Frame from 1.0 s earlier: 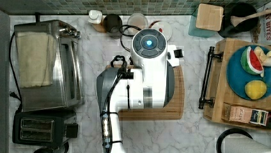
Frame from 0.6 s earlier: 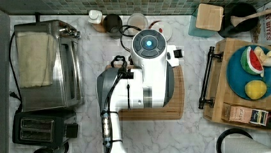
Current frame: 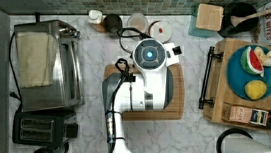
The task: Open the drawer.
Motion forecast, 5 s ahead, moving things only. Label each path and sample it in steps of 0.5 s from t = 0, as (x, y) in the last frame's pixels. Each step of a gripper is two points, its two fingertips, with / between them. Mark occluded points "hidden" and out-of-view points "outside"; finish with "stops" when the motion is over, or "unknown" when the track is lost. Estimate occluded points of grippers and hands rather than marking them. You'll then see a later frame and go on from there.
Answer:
wooden drawer with black handle: (232, 82) (232, 82) (232, 82) (232, 82) (232, 82) (232, 82) (232, 82) (232, 82) (232, 82) (231, 82) (227, 81)
gripper: (159, 71)/(141, 61) (175, 75)/(156, 71) (196, 77)/(176, 74) (207, 77)/(188, 74) (214, 71)/(194, 71) (215, 75)/(196, 72) (214, 76)/(195, 70) (213, 77)/(195, 71) (209, 82)/(192, 78) (208, 88)/(191, 83) (208, 87)/(191, 81)

